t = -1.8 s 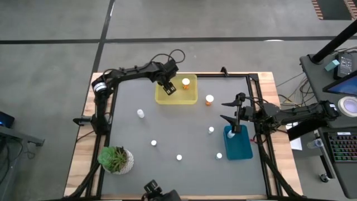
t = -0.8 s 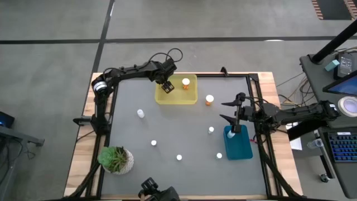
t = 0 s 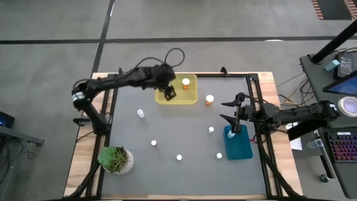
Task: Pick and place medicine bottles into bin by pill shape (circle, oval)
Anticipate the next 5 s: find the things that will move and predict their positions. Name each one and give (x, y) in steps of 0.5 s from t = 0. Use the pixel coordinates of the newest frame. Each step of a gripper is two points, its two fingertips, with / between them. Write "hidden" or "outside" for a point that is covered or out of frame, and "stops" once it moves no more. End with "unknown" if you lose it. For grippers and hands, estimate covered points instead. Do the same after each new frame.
robot's left gripper: (169, 80)/(173, 87) (177, 107)/(178, 116) (174, 112)/(175, 121) (169, 108)/(171, 117) stops
robot's right gripper: (220, 114)/(221, 104) (218, 115)/(219, 106) (216, 115)/(217, 107) (209, 118)/(213, 112) (211, 121)/(217, 116) (210, 129)/(216, 123) (209, 130)/(216, 125) (209, 132)/(215, 126) (208, 132)/(214, 126) stops

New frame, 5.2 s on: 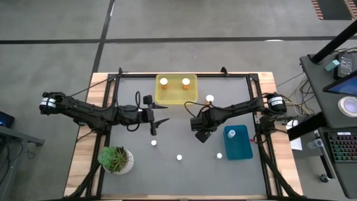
robot's right gripper: (207, 132)/(211, 127) (208, 131)/(210, 128) (208, 130)/(211, 127) (217, 138)/(220, 134) (236, 144)/(238, 141) (242, 138)/(244, 135) (240, 137)/(243, 134) (239, 135)/(242, 132) (238, 135)/(241, 131) stops

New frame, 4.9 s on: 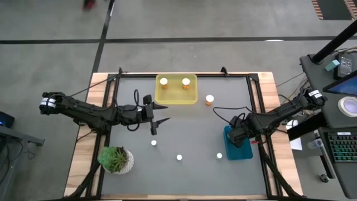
tall white bottle: (141, 113) (141, 113) (141, 113) hidden hidden hidden hidden hidden (165, 105) (173, 97) hidden
robot's left gripper: (168, 108)/(170, 117) (169, 107)/(171, 116) (171, 116)/(172, 125) (163, 119)/(166, 126) (145, 107)/(151, 111) (140, 109)/(146, 112) (139, 111)/(145, 114) (141, 112)/(143, 114) (155, 109)/(157, 111) (171, 95)/(173, 98) (177, 84)/(180, 87)
robot's right gripper: (237, 135)/(241, 129) (229, 128)/(233, 122) (214, 122)/(217, 115) (207, 128)/(209, 120) stops

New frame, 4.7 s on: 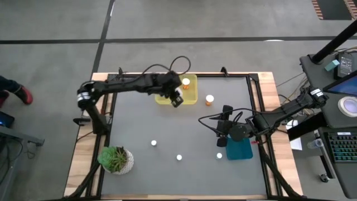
tall white bottle: (178, 92) hidden hidden hidden hidden hidden hidden (173, 83) stops
robot's left gripper: (177, 90)/(179, 93) (175, 82)/(177, 85) (173, 81)/(176, 83) (172, 81)/(175, 83) (172, 81)/(174, 83) (171, 80)/(175, 84) (177, 80)/(180, 85) (182, 109)/(183, 116) (177, 119)/(177, 126) (174, 117)/(174, 124) (174, 116)/(174, 123)
robot's right gripper: (208, 127)/(209, 119) (208, 127)/(209, 119) (208, 127)/(210, 119) (208, 127)/(209, 119) (208, 127)/(209, 119) (208, 127)/(209, 119) (208, 127)/(210, 119) (209, 128)/(211, 121) (209, 138)/(210, 132) (211, 150)/(212, 144) (213, 154)/(213, 147)

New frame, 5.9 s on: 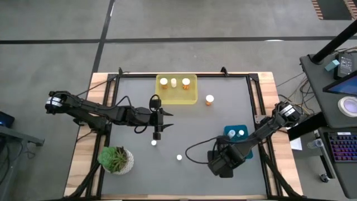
robot's right gripper: (220, 163)/(220, 152) (219, 163)/(218, 153) (219, 160)/(219, 154) (219, 159)/(219, 155) (224, 156)/(224, 152) (234, 148)/(234, 144) (238, 145)/(239, 141) (237, 147)/(237, 142) (236, 148)/(237, 142) (233, 147)/(235, 139) (216, 142)/(218, 134)

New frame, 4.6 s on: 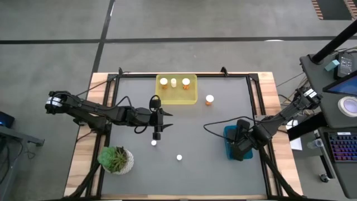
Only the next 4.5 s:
robot's left gripper: (173, 116)/(173, 123) (173, 116)/(173, 123) (173, 116)/(173, 123) (173, 123)/(173, 129) (171, 123)/(173, 129) (165, 131)/(167, 137) (157, 142)/(158, 149) (155, 140)/(155, 150) (155, 139)/(155, 150) (155, 140)/(155, 147)
robot's right gripper: (230, 145)/(232, 138) (213, 141)/(214, 133) (197, 140)/(197, 131) (197, 126)/(197, 118) (205, 122)/(206, 114) stops

